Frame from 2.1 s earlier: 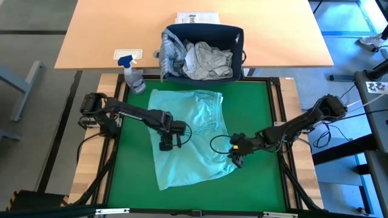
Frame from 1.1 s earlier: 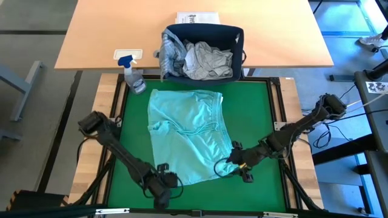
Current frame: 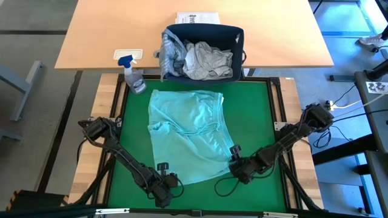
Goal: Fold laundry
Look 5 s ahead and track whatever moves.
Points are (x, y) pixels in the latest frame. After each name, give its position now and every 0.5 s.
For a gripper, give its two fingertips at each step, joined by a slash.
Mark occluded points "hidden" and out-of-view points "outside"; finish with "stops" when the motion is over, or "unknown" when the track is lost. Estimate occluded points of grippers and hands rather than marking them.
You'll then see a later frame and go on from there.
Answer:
turquoise shorts: (189, 137) (192, 136) (204, 155) (205, 152) (205, 144) (205, 136) (205, 134) (206, 134) (205, 134) (209, 140) (211, 146)
robot's left gripper: (170, 185)/(170, 185) (170, 185)/(170, 185) (170, 206)/(170, 206) (169, 184)/(169, 184) (165, 120)/(165, 120) (176, 108)/(176, 108) (180, 104)/(180, 105) (177, 94)/(179, 100) (181, 115)/(181, 121) (170, 131)/(172, 135) (179, 118)/(180, 123)
robot's right gripper: (233, 167)/(230, 161) (237, 166)/(236, 165) (248, 194)/(248, 194) (247, 190)/(246, 190) (238, 142)/(238, 142) (238, 121)/(239, 121) (239, 122)/(240, 122) (239, 126)/(244, 122) (233, 129)/(238, 124) (234, 147)/(237, 140) (236, 154)/(237, 146)

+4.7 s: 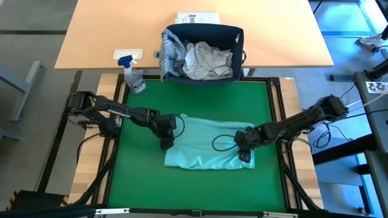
robot's left gripper: (171, 136)/(173, 141) (177, 115)/(178, 119) (178, 122)/(178, 125) (180, 119)/(180, 119) (181, 118)/(181, 118) (180, 110)/(180, 111) (181, 107)/(181, 108) (184, 109)/(184, 110) (182, 106)/(182, 110) (186, 128)/(186, 133) (178, 123)/(177, 128)
robot's right gripper: (238, 153)/(240, 146) (233, 151)/(235, 143) (233, 150)/(235, 143) (248, 131)/(252, 124) (249, 130)/(250, 126) (250, 137)/(250, 136) (257, 142)/(257, 142) (255, 133)/(255, 132) (255, 131)/(260, 126) (233, 141)/(237, 134) (230, 149)/(234, 142)

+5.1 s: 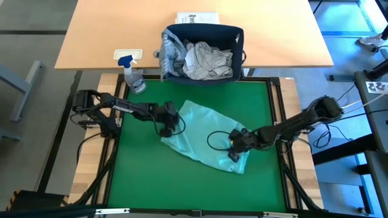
turquoise shorts: (207, 137) (202, 136) (201, 138) (201, 140) stops
robot's left gripper: (179, 117)/(178, 123) (186, 107)/(186, 113) (189, 134)/(190, 140) (190, 120)/(189, 125) (194, 115)/(194, 121) (204, 139)/(205, 148) (217, 175)/(217, 184) (210, 174)/(210, 185) (207, 177)/(207, 186) stops
robot's right gripper: (226, 150)/(230, 144) (225, 142)/(227, 134) (233, 141)/(236, 133) (227, 155)/(229, 148) (225, 156)/(226, 147) (245, 165)/(242, 155) (252, 173)/(249, 163) (249, 171)/(247, 161) (243, 177)/(239, 168) (231, 171)/(228, 162) (230, 168)/(228, 163)

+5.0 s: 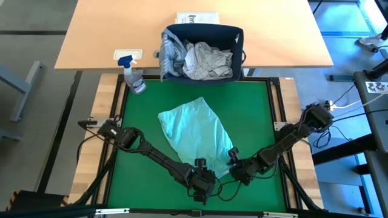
turquoise shorts: (198, 140) (196, 140) (195, 140) (195, 140) (196, 139) (199, 144) (203, 149) (201, 147) (193, 136) (190, 132) (189, 131)
robot's left gripper: (206, 177)/(206, 184) (210, 182)/(210, 189) (203, 180)/(204, 190) (202, 180)/(202, 183) (203, 180)/(203, 181) (212, 186)/(212, 187) (213, 190)/(213, 191) (196, 153)/(197, 154) (180, 126)/(181, 127) (174, 119)/(175, 122) (179, 109)/(180, 115)
robot's right gripper: (230, 168)/(228, 163) (229, 165)/(228, 165) (228, 166)/(228, 166) (228, 166)/(228, 165) (229, 164)/(229, 163) (239, 169)/(239, 168) (246, 175)/(246, 175) (225, 143)/(225, 143) (205, 118)/(205, 117) (199, 113)/(200, 111) (202, 110)/(204, 103)

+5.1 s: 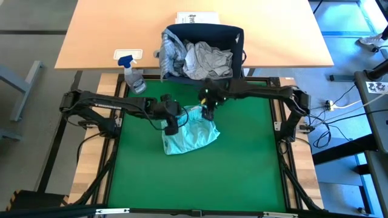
turquoise shorts: (189, 131) (189, 130) (189, 129) (189, 129) (189, 129) (188, 129) (190, 130) (195, 127) (228, 120) (244, 111) (246, 108)
robot's left gripper: (180, 114)/(181, 120) (179, 113)/(181, 118) (183, 111)/(185, 115) (171, 132)/(173, 137) (180, 123)/(182, 128) (172, 116)/(175, 120) (175, 117)/(177, 121) (169, 121)/(171, 125) stops
robot's right gripper: (200, 114)/(203, 107) (195, 125)/(197, 118) (192, 120)/(194, 113) (194, 123)/(197, 116) (189, 123)/(191, 116) (188, 137)/(190, 130) (183, 128)/(185, 121) (190, 127)/(193, 120) (225, 121)/(228, 114) (236, 107)/(240, 101) (240, 119)/(243, 112)

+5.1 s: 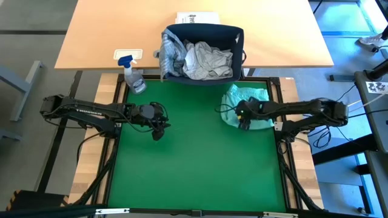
light grey shirt: (207, 62) (207, 62) (207, 62) (207, 62) (207, 62) (207, 62) (207, 62) (207, 60) (210, 61) (222, 76) (241, 109)
robot's left gripper: (169, 121)/(171, 126) (169, 121)/(171, 126) (174, 119)/(175, 124) (172, 95)/(176, 101) (162, 70)/(169, 76) (157, 64)/(164, 70) (157, 64)/(164, 71) (157, 63)/(164, 70) (161, 64)/(167, 72) (173, 70)/(177, 78) (182, 87)/(187, 95)
robot's right gripper: (241, 116)/(244, 109) (244, 104)/(247, 96) (226, 102)/(229, 93) (220, 76)/(225, 69) (218, 63)/(225, 56) (215, 73)/(221, 67) (220, 67)/(220, 66) (216, 31)/(216, 31) (219, 27)/(219, 27) (250, 49)/(250, 49) (309, 74)/(309, 74)

